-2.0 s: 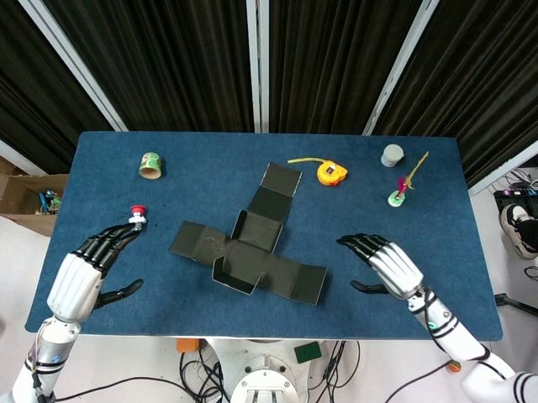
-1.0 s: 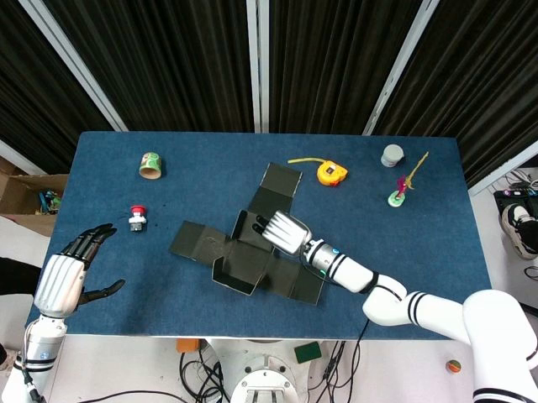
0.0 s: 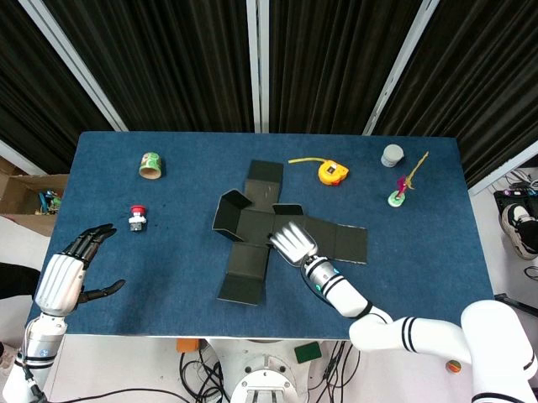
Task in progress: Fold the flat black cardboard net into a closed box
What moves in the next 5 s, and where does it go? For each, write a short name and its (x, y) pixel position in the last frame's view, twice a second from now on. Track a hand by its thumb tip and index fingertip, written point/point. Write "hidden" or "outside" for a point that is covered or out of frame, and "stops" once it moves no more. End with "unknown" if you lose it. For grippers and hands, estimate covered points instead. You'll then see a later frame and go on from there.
black cardboard box: (274, 230) (272, 229) (272, 228) (274, 224) (274, 223) (274, 224) (270, 228) (265, 242) (263, 243) (260, 245) (257, 245)
left robot hand: (124, 281)/(116, 229) (128, 282)/(121, 231) (130, 284)/(125, 233) (128, 285)/(122, 233) (127, 285)/(121, 234) (125, 286)/(119, 235) (130, 280)/(126, 228) (170, 260)/(175, 208) (204, 264)/(208, 208) (224, 270)/(227, 212) (228, 275)/(232, 219)
right robot hand: (278, 252)/(269, 241) (324, 262)/(315, 221) (327, 263)/(325, 213) (318, 244)/(316, 195) (316, 240)/(307, 193) (310, 239)/(302, 195) (305, 239)/(295, 199) (301, 248)/(284, 207) (295, 245)/(276, 207) (278, 244)/(260, 212) (260, 250)/(243, 221)

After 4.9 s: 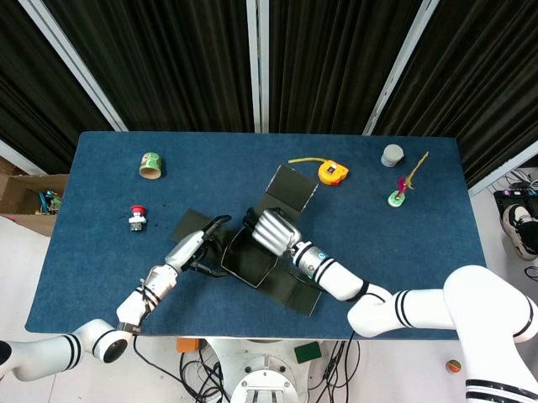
black cardboard box: (257, 245) (256, 246) (251, 246) (242, 244) (223, 225) (215, 213) (211, 218) (215, 228) (228, 239) (235, 244) (235, 245)
left robot hand: (227, 274)/(230, 217) (234, 281)/(236, 227) (232, 280)/(231, 232) (227, 276)/(223, 235) (203, 257)/(197, 222) (193, 246)/(188, 215) (198, 252)/(192, 217) (205, 263)/(199, 223) (215, 274)/(212, 232) (223, 280)/(221, 237) (223, 283)/(221, 239)
right robot hand: (261, 249)/(245, 220) (253, 254)/(235, 225) (254, 256)/(230, 228) (261, 256)/(233, 225) (318, 246)/(306, 200) (305, 243)/(299, 191) (267, 246)/(251, 207) (256, 256)/(232, 226) (259, 265)/(237, 245) (262, 274)/(241, 258) (262, 275)/(242, 260)

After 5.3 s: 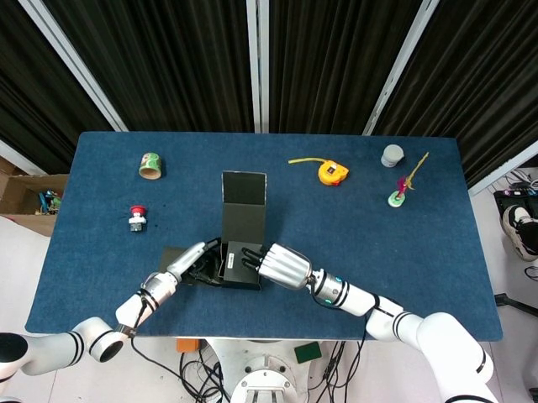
right robot hand: (261, 275)/(243, 260) (261, 278)/(241, 264) (261, 279)/(242, 267) (260, 282)/(240, 270) (258, 286)/(237, 273) (258, 286)/(238, 272) (260, 285)/(242, 270) (262, 282)/(244, 267) (264, 279)/(248, 265) (263, 279)/(252, 267) (262, 279)/(251, 269)

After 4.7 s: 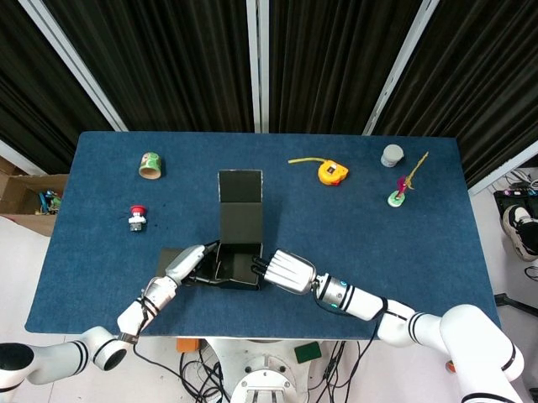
black cardboard box: (232, 244) (231, 244) (231, 244) (235, 241) (238, 239) (238, 239) (238, 239) (235, 232) (237, 210) (256, 197) (260, 214)
left robot hand: (224, 281)/(219, 242) (224, 281)/(217, 242) (224, 281)/(217, 241) (225, 283)/(222, 241) (221, 282)/(221, 237) (205, 277)/(203, 227) (196, 272)/(191, 220) (189, 271)/(183, 221) (186, 276)/(183, 238) (200, 285)/(201, 261) (209, 251)/(198, 235)
right robot hand: (262, 280)/(252, 269) (261, 279)/(250, 269) (261, 278)/(251, 268) (271, 272)/(253, 256) (289, 268)/(266, 237) (300, 275)/(290, 224) (277, 279)/(280, 228) (260, 276)/(267, 226) (253, 257)/(269, 213) (272, 247)/(293, 202) (278, 266)/(295, 220)

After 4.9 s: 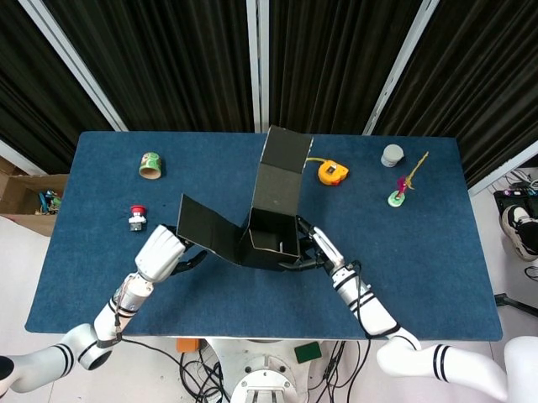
black cardboard box: (259, 213) (263, 218) (257, 225) (256, 227) (254, 229) (252, 230) (252, 232) (250, 233) (252, 223) (256, 211) (263, 209)
left robot hand: (206, 251)/(189, 235) (219, 253)/(232, 234) (225, 259)/(238, 240) (230, 264)/(247, 249) (233, 270)/(253, 259) (236, 277)/(251, 269) (237, 279)/(250, 272) (236, 280)/(250, 274) (235, 275)/(248, 266) (217, 269)/(234, 248) (208, 268)/(218, 227)
right robot hand: (279, 264)/(297, 218) (272, 274)/(286, 226) (268, 277)/(280, 231) (268, 278)/(278, 232) (268, 280)/(276, 233) (270, 282)/(274, 235) (270, 284)/(274, 236) (268, 285)/(272, 237) (269, 276)/(276, 228) (270, 264)/(279, 216) (274, 264)/(285, 215)

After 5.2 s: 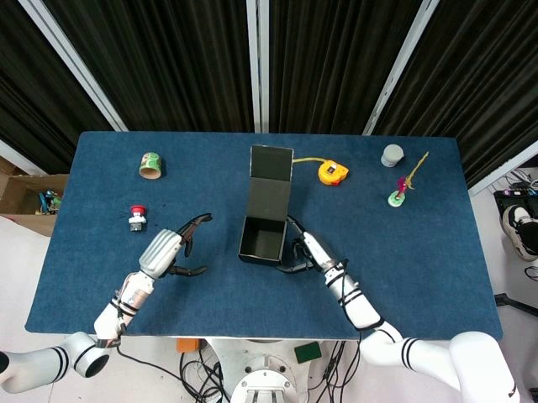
black cardboard box: (266, 210) (272, 212) (272, 212) (272, 212) (272, 213) (273, 228) (262, 250) (250, 245) (239, 246) stops
left robot hand: (207, 269)/(211, 217) (222, 264)/(224, 212) (239, 263)/(244, 214) (245, 263)/(248, 217) (250, 265)/(249, 220) (247, 275)/(250, 228) (237, 267)/(242, 221) (230, 260)/(231, 213) (220, 261)/(222, 212) (214, 271)/(216, 221) (196, 274)/(197, 225)
right robot hand: (277, 268)/(288, 217) (311, 262)/(316, 209) (326, 256)/(332, 199) (330, 257)/(336, 201) (329, 245)/(336, 199) (290, 224)/(296, 177) (249, 239)/(246, 202) (254, 259)/(243, 216) (254, 262)/(243, 219) (254, 263)/(236, 223) (255, 262)/(236, 224)

